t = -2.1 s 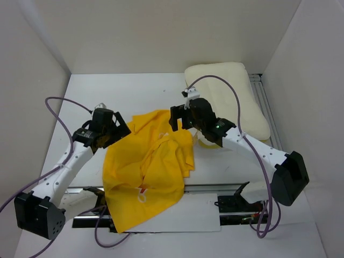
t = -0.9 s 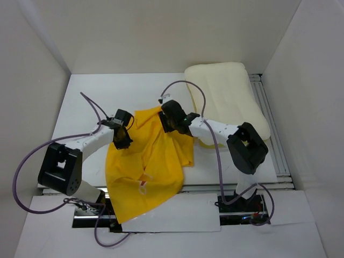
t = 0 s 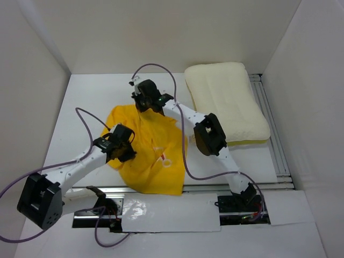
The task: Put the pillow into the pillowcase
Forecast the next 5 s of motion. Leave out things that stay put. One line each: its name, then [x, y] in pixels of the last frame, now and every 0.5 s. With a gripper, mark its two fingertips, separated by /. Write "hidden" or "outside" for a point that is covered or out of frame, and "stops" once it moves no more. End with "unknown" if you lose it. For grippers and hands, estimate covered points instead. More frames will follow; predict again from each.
yellow pillowcase: [149, 149] [152, 152] [152, 152] [151, 149] [139, 133] [137, 86] [143, 103] [141, 118] [133, 124] [131, 124] [130, 119]
robot's left gripper: [134, 156]/[134, 156] [118, 144]/[134, 135] [104, 143]/[118, 133] [111, 134]/[111, 134] [97, 102]/[97, 102] [56, 85]/[56, 85] [70, 91]/[70, 91] [82, 119]/[82, 119] [71, 131]/[71, 131] [72, 137]/[72, 137] [73, 135]/[73, 135]
robot's right gripper: [137, 107]/[137, 107] [167, 115]/[183, 109] [172, 134]/[188, 129] [165, 123]/[176, 119] [171, 102]/[171, 102] [198, 59]/[198, 59] [185, 54]/[185, 54] [170, 95]/[184, 90] [175, 119]/[191, 114] [177, 136]/[191, 132] [182, 135]/[182, 135]

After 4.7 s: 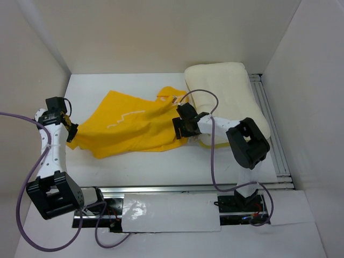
yellow pillowcase: [131, 125] [129, 114] [139, 107] [138, 94] [129, 80] [128, 108] [127, 126] stops
cream pillow: [227, 104] [227, 104] [227, 104] [227, 104] [227, 104] [227, 104] [227, 104] [227, 104] [228, 105] [241, 116] [243, 127]
robot's left gripper: [72, 137]/[72, 137] [71, 121]/[71, 121] [47, 77]/[47, 77] [64, 56]/[64, 56] [39, 35]/[39, 35] [75, 134]/[75, 134] [66, 141]/[74, 123] [100, 126]/[112, 114] [111, 143]/[124, 133] [103, 145]/[115, 134] [103, 135]/[116, 125]
robot's right gripper: [178, 137]/[190, 134] [182, 122]/[182, 122] [226, 49]/[226, 49] [199, 39]/[199, 39] [202, 23]/[202, 23] [186, 140]/[186, 140] [183, 148]/[198, 141] [182, 118]/[200, 116] [208, 125]/[214, 126] [242, 137]/[243, 137] [221, 107]/[239, 113]

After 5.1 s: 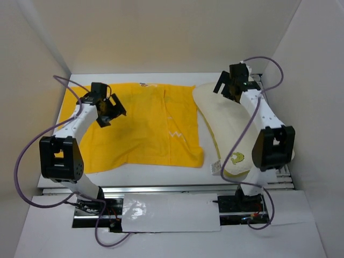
cream pillow: [242, 129] [242, 127] [242, 126] [243, 130] [244, 132] [245, 133] [241, 135] [231, 139] [243, 131] stops
robot's left gripper: [110, 124]/[124, 115] [145, 117]/[160, 113] [157, 122]/[168, 121] [160, 126]/[169, 126] [164, 128]/[168, 128] [166, 128]/[166, 128] [163, 124]/[163, 124] [161, 121]/[162, 121] [164, 126]/[172, 125] [162, 126]/[168, 126] [164, 127]/[164, 127]
robot's right gripper: [218, 92]/[234, 99] [211, 84]/[222, 92] [214, 91]/[214, 91] [216, 93]/[216, 93] [215, 96]/[215, 96] [217, 96]/[217, 96] [210, 98]/[210, 98] [191, 119]/[191, 119] [210, 104]/[210, 104] stops

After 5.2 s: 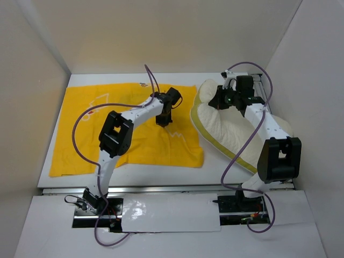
yellow pillowcase: [127, 127] [126, 127] [125, 129] [123, 129] [120, 129] [119, 127] [122, 121] [126, 116] [126, 125] [126, 133] [126, 133]
cream pillow: [243, 131] [235, 132] [221, 131] [215, 129] [208, 129] [203, 122] [200, 112] [197, 109] [195, 113] [193, 116] [193, 116]
robot's left gripper: [163, 126]/[163, 126] [161, 116]/[161, 116] [159, 119]/[159, 119] [156, 118]/[156, 118] [152, 119]/[152, 119] [151, 120]/[151, 120] [151, 119]/[151, 119] [159, 123]/[159, 123] [163, 121]/[176, 121] [145, 94]/[162, 93] [151, 85]/[165, 88]
robot's right gripper: [210, 104]/[210, 104] [195, 118]/[195, 118] [177, 135]/[177, 135] [180, 132]/[180, 132] [173, 139]/[173, 139] [158, 114]/[158, 114] [161, 101]/[161, 101] [157, 96]/[157, 96] [162, 110]/[175, 104] [188, 94]/[201, 86] [182, 95]/[190, 85]

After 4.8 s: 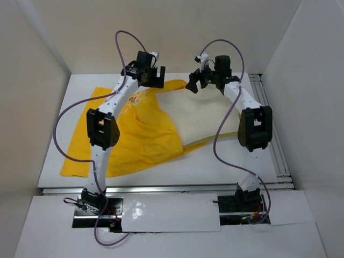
yellow pillowcase: [126, 133] [126, 133] [126, 133] [127, 125] [127, 120] [124, 120] [124, 120] [124, 120] [124, 121] [124, 121] [120, 141]
cream pillow: [193, 116] [193, 116] [193, 116] [190, 126] [185, 131] [178, 130] [177, 130] [178, 131] [178, 131] [178, 130] [164, 132]
robot's left gripper: [148, 84]/[163, 86] [160, 84]/[168, 87] [170, 88]/[170, 88] [189, 79]/[189, 79] [197, 82]/[202, 83] [175, 83]/[190, 84] [121, 139]/[136, 135] [126, 162]/[141, 159] [132, 156]/[146, 153] [138, 152]/[138, 152] [166, 148]/[166, 148]
robot's right gripper: [185, 87]/[194, 77] [183, 99]/[190, 89] [185, 100]/[185, 100] [178, 105]/[178, 105] [177, 101]/[178, 100] [182, 111]/[197, 103] [168, 150]/[179, 135] [172, 147]/[174, 144] [172, 145]/[173, 144] [170, 144]/[171, 143] [163, 120]/[163, 120]

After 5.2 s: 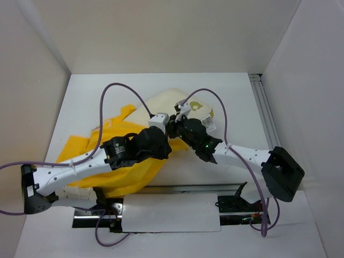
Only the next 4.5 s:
yellow pillowcase: [117, 156] [112, 161] [107, 163] [107, 163] [107, 164] [107, 164] [107, 166] [108, 167] [109, 166] [111, 150]
cream pillow: [155, 133] [152, 139] [152, 141] [152, 141] [152, 142] [154, 146] [156, 151] [161, 154] [161, 154] [160, 146]
robot's left gripper: [171, 149]/[171, 149] [163, 156]/[181, 160] [129, 119]/[147, 112] [114, 111]/[130, 108] [132, 110]/[132, 110] [143, 101]/[143, 101] [153, 73]/[168, 73] [132, 103]/[146, 102] [145, 124]/[146, 124] [162, 95]/[162, 95]
robot's right gripper: [163, 122]/[164, 122] [160, 146]/[171, 139] [169, 111]/[185, 105] [151, 107]/[158, 93] [152, 112]/[153, 110] [160, 114]/[160, 114] [159, 114]/[159, 114] [169, 122]/[169, 122] [169, 122]/[169, 122] [169, 118]/[169, 118]

